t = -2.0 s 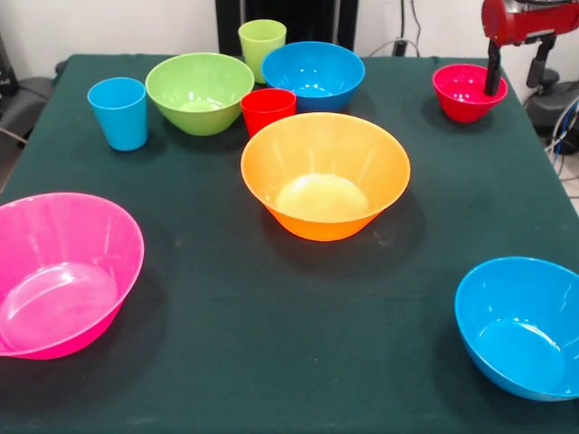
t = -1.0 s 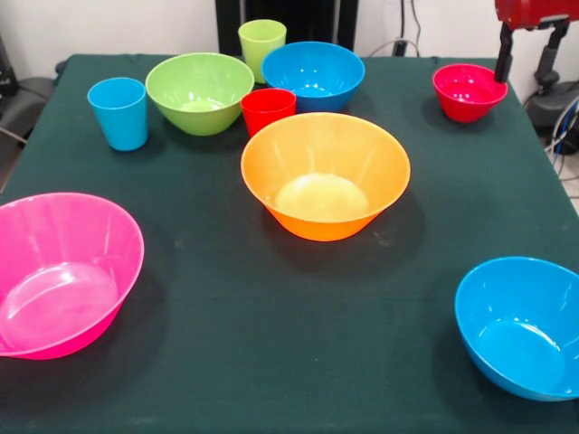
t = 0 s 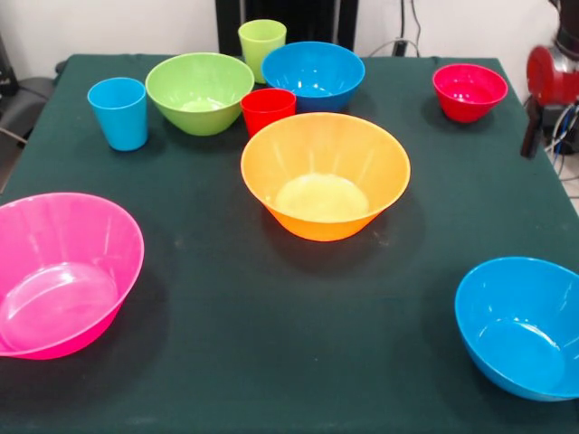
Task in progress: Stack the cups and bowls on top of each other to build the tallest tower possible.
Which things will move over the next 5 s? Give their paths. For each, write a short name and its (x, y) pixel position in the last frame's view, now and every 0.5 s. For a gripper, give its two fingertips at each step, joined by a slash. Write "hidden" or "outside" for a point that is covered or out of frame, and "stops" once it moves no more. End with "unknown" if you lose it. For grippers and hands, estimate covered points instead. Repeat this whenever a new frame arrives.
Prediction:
gripper: outside/(541, 158) outside/(572, 229) outside outside/(567, 286) outside/(546, 290) outside/(545, 287) outside/(569, 259) outside outside/(576, 242) outside/(537, 252) (564, 257)/(510, 258)

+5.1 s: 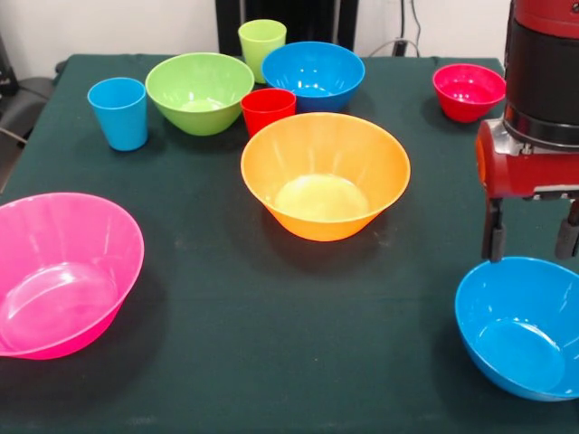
gripper: (561, 259)/(507, 260) (549, 266)/(497, 268) (517, 278)/(468, 281) (462, 291)/(415, 296) (449, 289)/(401, 295) (469, 279)/(423, 287) (511, 259)/(466, 270) (531, 262)/(487, 274) (523, 264)/(480, 276) (510, 293)/(465, 304) (497, 314)/(451, 324)

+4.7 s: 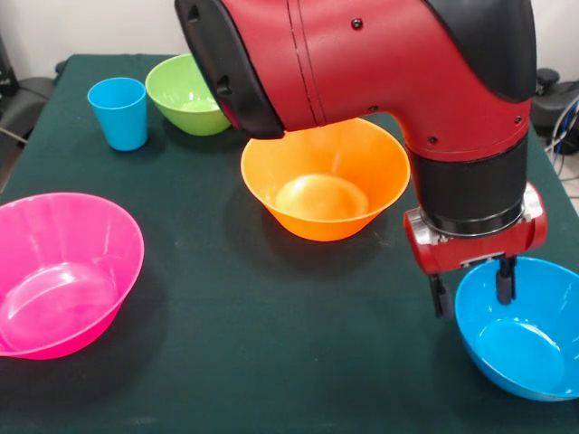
blue plastic bowl: (525, 329) (525, 329) (525, 329) (525, 329) (525, 329) (530, 328) (537, 323) (536, 312) (550, 294) hidden hidden
gripper: (504, 303)/(458, 313) (494, 319)/(447, 329) (492, 322)/(447, 332) (490, 322)/(447, 332) (494, 321)/(453, 330) (497, 319)/(456, 329) (478, 323)/(478, 323) (478, 323)/(478, 323) (491, 304)/(491, 304) (565, 248)/(565, 248) outside

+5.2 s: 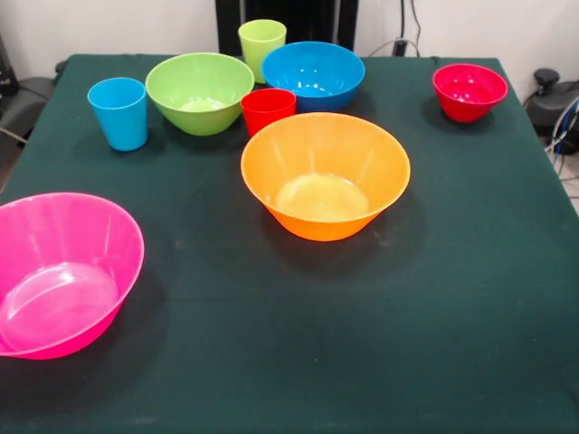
blue plastic bowl: hidden hidden (570, 185) (536, 192) (512, 192) (496, 177) (447, 165) (411, 163) (419, 168) (440, 184) (437, 199)
gripper: outside outside (547, 170)/(547, 170) (478, 172)/(478, 172) (443, 173)/(443, 173) (429, 159)/(429, 159) (372, 144)/(372, 144) (333, 143)/(333, 143) (340, 148)/(340, 148) (365, 175)/(365, 175) (364, 195)/(364, 195)

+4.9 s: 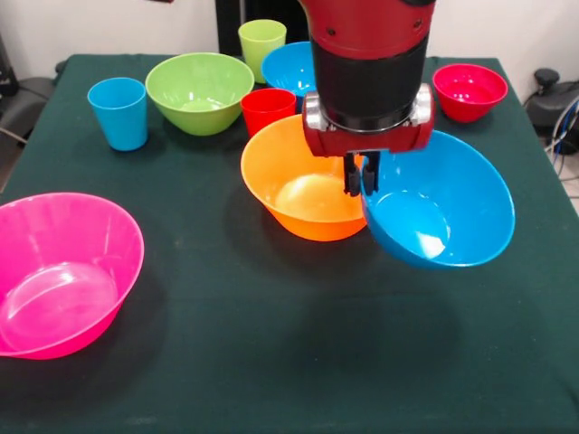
blue plastic bowl: (438, 199) (435, 198) (444, 159) (434, 118) (416, 88) (403, 88) (384, 106) (355, 137) (346, 161) (328, 178) (323, 181)
gripper: (365, 193)/(365, 193) (363, 190)/(363, 190) (371, 150)/(371, 150) (366, 108)/(366, 108) (344, 73)/(344, 73) (346, 66)/(346, 66) (325, 91)/(325, 91) (289, 128)/(289, 128) (282, 155)/(282, 155) (318, 152)/(280, 161) (320, 151)/(282, 160)

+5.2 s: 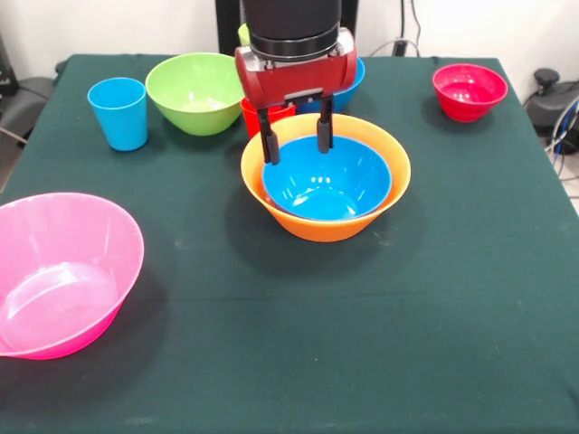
gripper: (323, 151)/(284, 159) (347, 142)/(308, 151) (331, 129)/(291, 137) (321, 150)/(277, 158) (315, 196)/(270, 206) (285, 246)/(241, 259) (253, 277)/(207, 291) (199, 291)/(152, 306) (162, 283)/(112, 298) (140, 260)/(85, 275) (130, 265)/(77, 279)

